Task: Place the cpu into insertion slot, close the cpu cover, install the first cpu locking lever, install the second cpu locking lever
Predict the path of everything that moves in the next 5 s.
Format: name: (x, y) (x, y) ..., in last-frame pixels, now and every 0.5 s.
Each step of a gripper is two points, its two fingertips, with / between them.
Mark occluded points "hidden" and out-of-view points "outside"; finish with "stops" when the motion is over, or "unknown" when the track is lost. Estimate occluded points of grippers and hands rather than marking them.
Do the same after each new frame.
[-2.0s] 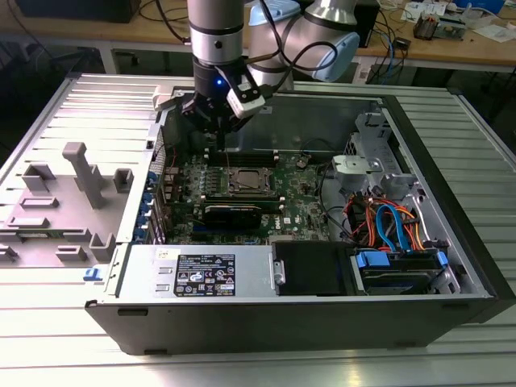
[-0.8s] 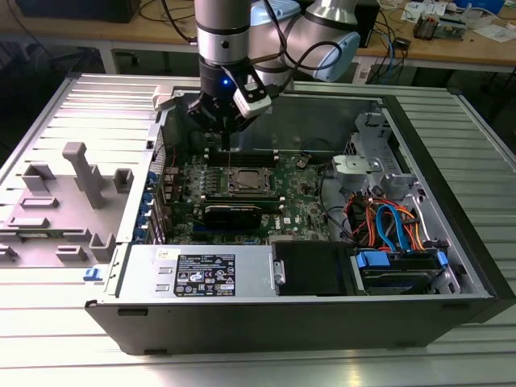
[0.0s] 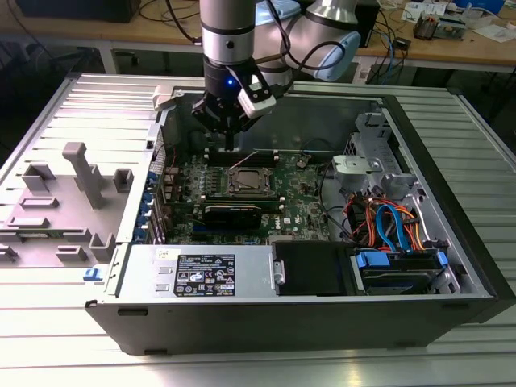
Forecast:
gripper: (230, 147)/(229, 147) (230, 147)/(230, 147) (230, 147)/(230, 147) (231, 148)/(230, 148) (232, 148)/(232, 148) (234, 150)/(234, 150) (236, 151)/(236, 151) (238, 152)/(238, 152) (240, 152)/(239, 152) (242, 152)/(241, 152) (244, 152)/(244, 152)

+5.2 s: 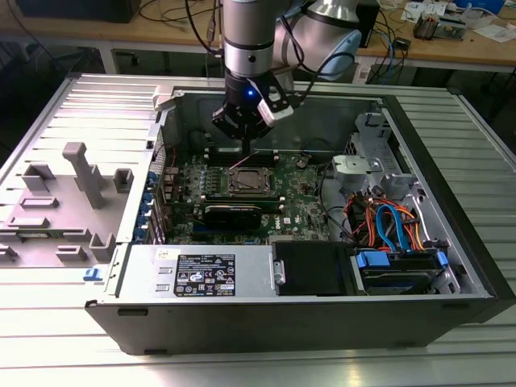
gripper: (245, 152)/(245, 152) (248, 153)/(248, 153) (250, 154)/(249, 154) (249, 154)/(249, 154) (249, 154)/(249, 154) (247, 154)/(247, 154) (247, 154)/(247, 154) (250, 154)/(249, 154) (253, 155)/(253, 155) (254, 157)/(254, 157) (256, 159)/(255, 159)

